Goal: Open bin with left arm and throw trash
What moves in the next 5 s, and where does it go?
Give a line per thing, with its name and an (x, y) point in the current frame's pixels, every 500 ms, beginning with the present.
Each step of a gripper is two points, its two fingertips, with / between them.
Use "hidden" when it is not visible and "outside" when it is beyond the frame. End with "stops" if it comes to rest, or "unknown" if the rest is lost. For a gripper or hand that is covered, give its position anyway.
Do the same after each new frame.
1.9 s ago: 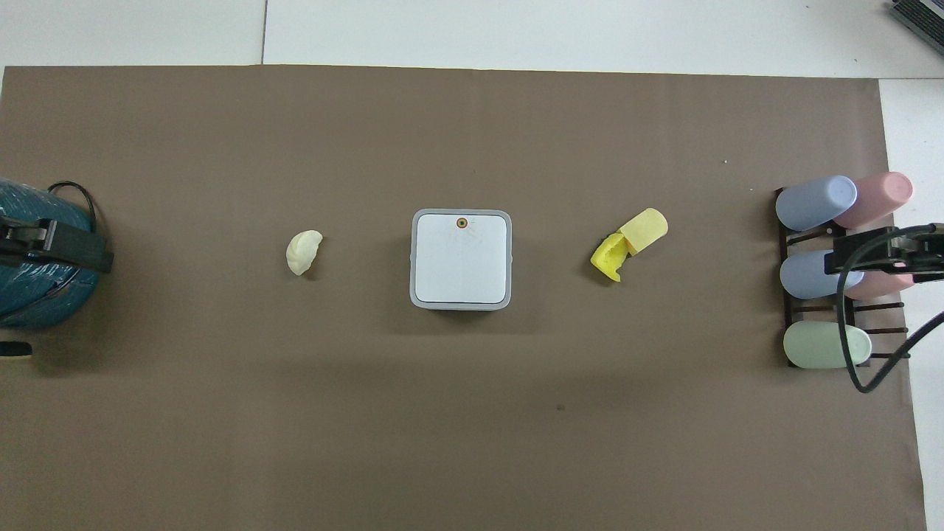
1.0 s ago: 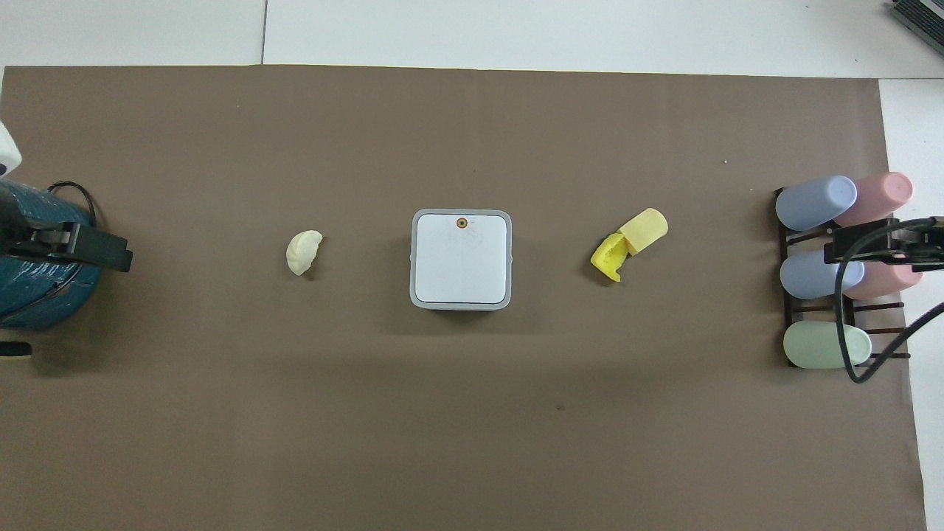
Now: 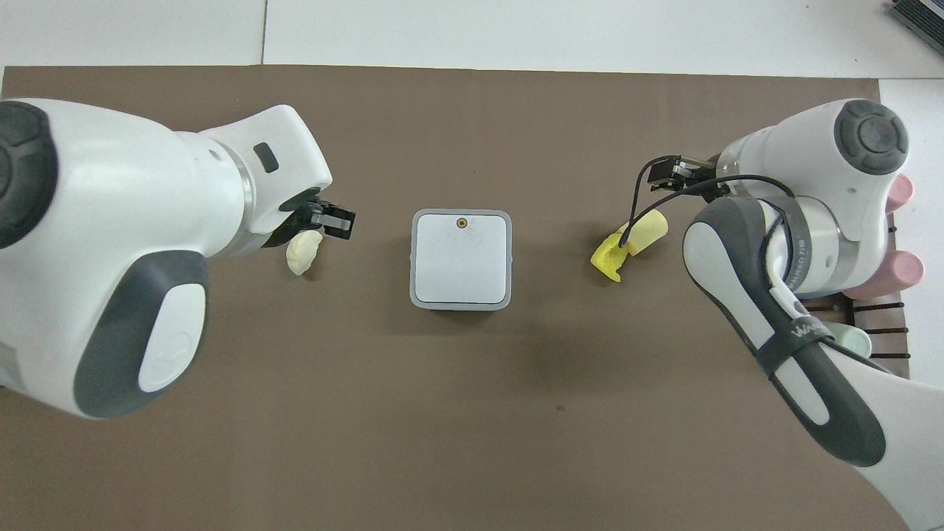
white bin lid: (462, 258) (462, 258) (462, 258) (462, 258) (460, 289) stops
off-white food scrap: (304, 252) hidden hidden hidden hidden (304, 252) (304, 252) (304, 252) hidden (291, 219) hidden
pale yellow food scrap: (643, 230) (643, 230) (643, 233) (640, 239) (657, 229) (603, 228) (508, 243) (465, 255) (470, 262) stops
robot's left gripper: (330, 209)/(329, 209) (425, 203)/(424, 203) (462, 213)/(461, 213) (458, 234)/(457, 234) (396, 265)/(396, 265) (324, 241)/(296, 235) (333, 242)/(275, 233) (331, 255)/(280, 250) (319, 258)/(293, 256) (292, 227)/(285, 226) (362, 229)/(355, 227)
robot's right gripper: (708, 203)/(656, 186) (682, 236)/(636, 216) (676, 241)/(634, 223) (647, 233)/(637, 228) (665, 218)/(660, 216) (600, 207)/(595, 204) (477, 237)/(473, 233) (478, 250)/(463, 235) (492, 263)/(450, 223) (554, 221)/(503, 191) (647, 203)/(597, 219)

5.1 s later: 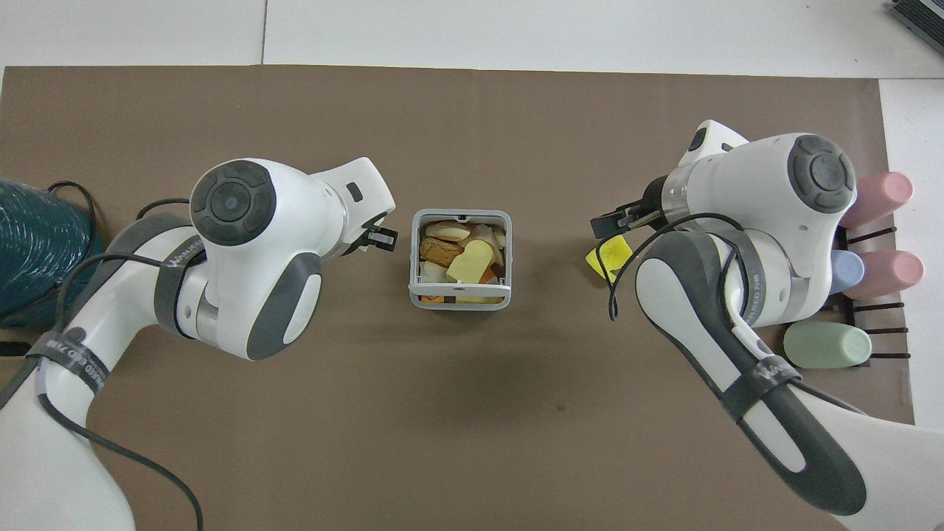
bright yellow peel: (609, 258) (609, 258) (606, 252) (597, 244) (575, 223) (507, 228) (470, 248) (466, 257) stops
robot's left gripper: (373, 231)/(366, 229) (439, 246)/(421, 239) (458, 249)/(403, 230) (306, 182)/(248, 175) (198, 182)/(133, 175) (154, 240)/(79, 231) (108, 229)/(27, 220) (138, 219)/(60, 208) (133, 226)/(53, 221) (118, 233)/(37, 231) (110, 234)/(29, 232)
robot's right gripper: (646, 204)/(598, 224) (638, 228)/(602, 260) (632, 243)/(597, 271) (598, 254)/(592, 257) (593, 226)/(591, 227) (490, 232)/(488, 231) (465, 254)/(456, 250) (490, 254)/(443, 233) (657, 175)/(595, 161) (757, 190)/(683, 178) (874, 237)/(787, 223)

